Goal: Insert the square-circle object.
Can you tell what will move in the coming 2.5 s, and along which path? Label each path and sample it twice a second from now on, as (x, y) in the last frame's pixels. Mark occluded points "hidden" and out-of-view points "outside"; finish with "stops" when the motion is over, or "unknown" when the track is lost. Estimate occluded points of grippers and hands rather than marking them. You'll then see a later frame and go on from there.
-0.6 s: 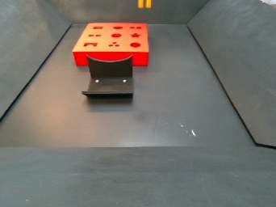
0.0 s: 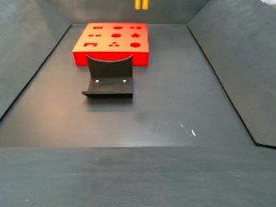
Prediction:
yellow square-circle peg: (141, 3) (138, 8) (137, 10) (136, 11) (136, 12) (138, 12)

